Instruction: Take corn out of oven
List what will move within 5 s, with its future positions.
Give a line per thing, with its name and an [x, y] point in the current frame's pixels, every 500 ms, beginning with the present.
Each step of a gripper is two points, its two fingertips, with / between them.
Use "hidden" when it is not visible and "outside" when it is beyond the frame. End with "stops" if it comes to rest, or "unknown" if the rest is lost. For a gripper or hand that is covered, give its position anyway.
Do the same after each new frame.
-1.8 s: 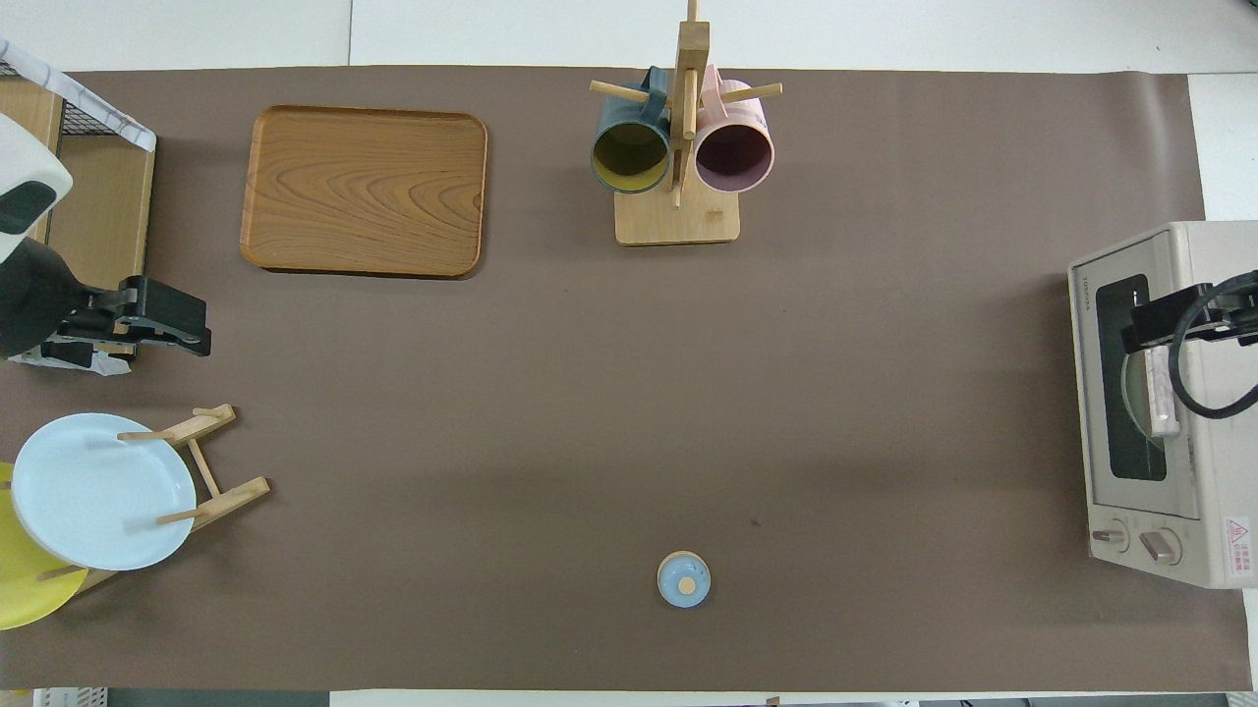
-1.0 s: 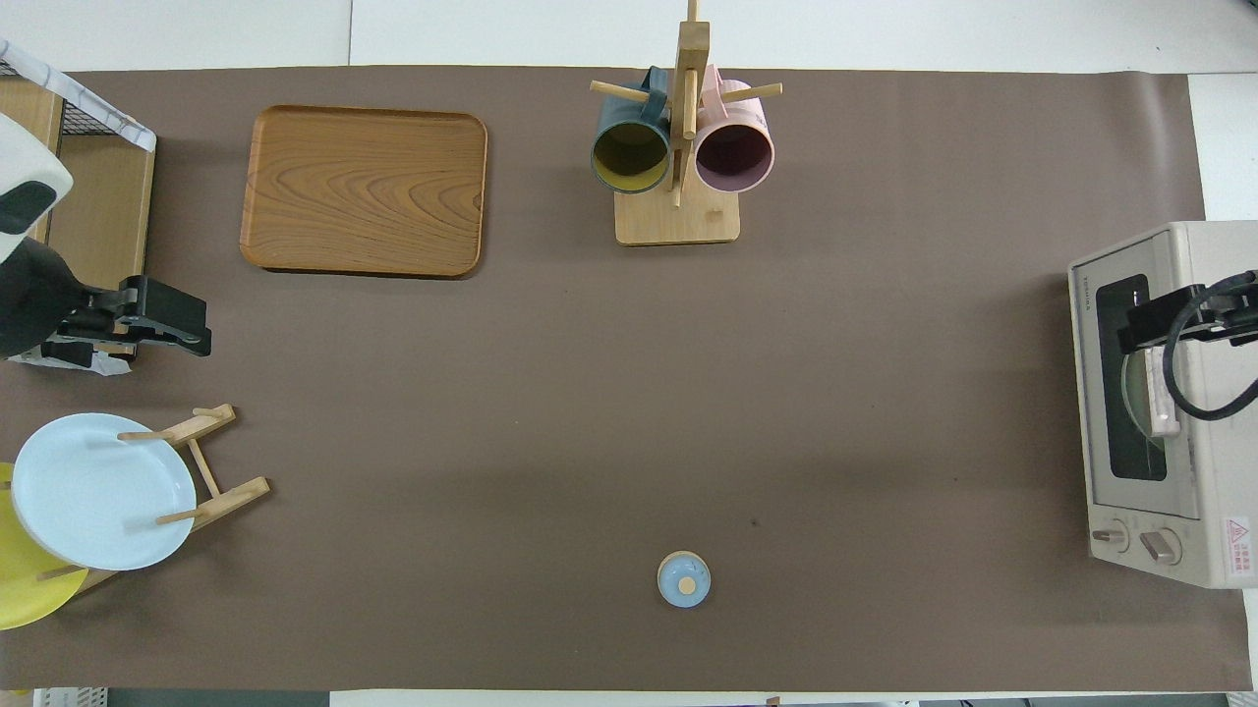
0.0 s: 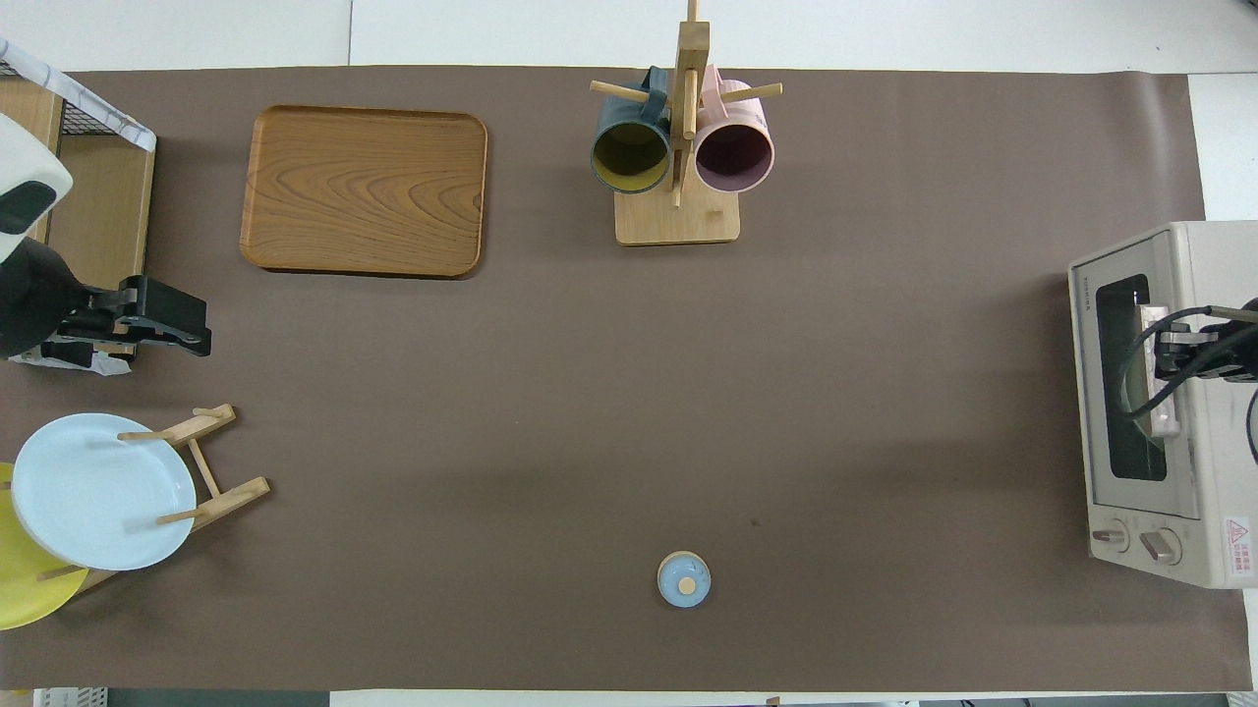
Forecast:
toaster oven door: [1134, 375] [1134, 375] [1134, 375] [1118, 375] [1061, 379] [1025, 382] stops
robot's left gripper: [192, 337]/[79, 349] [192, 337]/[79, 349] [192, 337]/[79, 349] [192, 337]/[79, 349] [192, 337]/[79, 349] [192, 337]/[79, 349] [191, 337]/[78, 349] [190, 336]/[77, 349] [175, 331]/[62, 347] [175, 330]/[62, 346] [177, 316]/[64, 332]
robot's right gripper: [1159, 368]/[1159, 368] [1171, 363]/[1170, 363] [1167, 368]/[1167, 368] [1137, 365]/[1136, 365] [985, 345]/[984, 345] [948, 348]/[947, 348] [934, 337]/[934, 337] [982, 343]/[954, 340] [1035, 379]/[1005, 375] [1053, 387]/[1022, 386] [1059, 389]/[1029, 389]

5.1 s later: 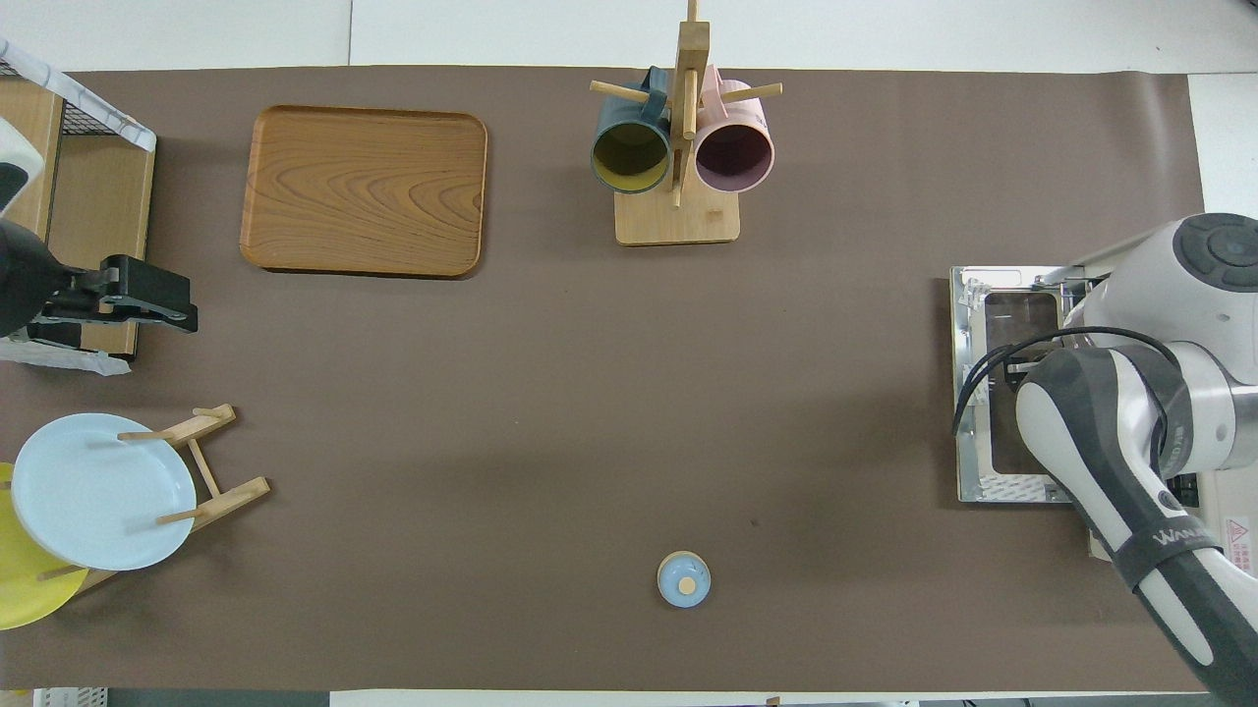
toaster oven door: [1020, 383] [1020, 383] [1020, 383] [1020, 383] [1020, 383] [1020, 383] [1020, 383] [1020, 383] [1020, 383] [1070, 379] [1128, 375]
light green plate: hidden hidden [857, 361] [742, 380] [664, 397] stops
yellow corn cob: hidden hidden [892, 373] [776, 398] [706, 424] hidden [643, 397] stops
robot's left gripper: [179, 313]/[68, 329] [189, 312]/[80, 328] [191, 312]/[83, 328] [191, 310]/[82, 326] [192, 306]/[83, 322] [195, 304]/[87, 319] [301, 305]/[200, 310] [533, 316]/[450, 323] [654, 356]/[580, 361] [665, 352]/[595, 357] [665, 358]/[597, 364]
robot's right gripper: [1053, 393]/[1027, 392] [1027, 384]/[1025, 385] [858, 356]/[855, 356] [639, 363]/[638, 363] [602, 376]/[599, 375] [656, 330]/[631, 325] [864, 323]/[863, 323] [927, 392]/[926, 392] [946, 391]/[945, 391] [967, 386]/[966, 386] [1142, 376]/[1141, 376]

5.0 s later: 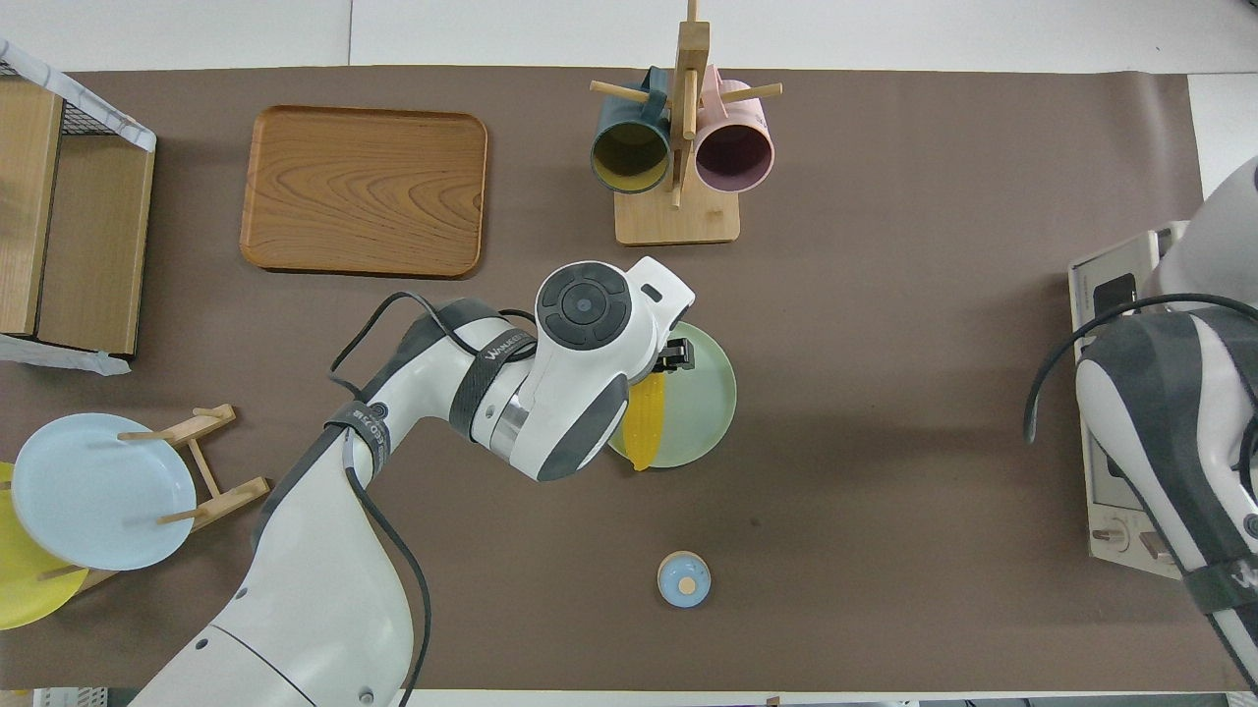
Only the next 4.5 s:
yellow corn cob: [643, 397] [641, 399] [637, 390] [603, 352] [450, 240] [372, 183] stops
robot's left gripper: [665, 358]/[597, 364] [658, 372]/[617, 374] [652, 356]/[612, 359] [458, 206]/[414, 216] [382, 153]/[344, 158] [392, 160]/[355, 165] [395, 156]/[346, 162] [334, 144]/[252, 153] [226, 235]/[121, 246] [214, 349]/[106, 361]
robot's right gripper: [1142, 376]/[1141, 376] [1144, 355]/[1123, 355] [1202, 337]/[1101, 339] [1195, 337]/[1091, 342] [1197, 334]/[1091, 340] [1212, 330]/[1105, 334] [1227, 330]/[1119, 332] stops

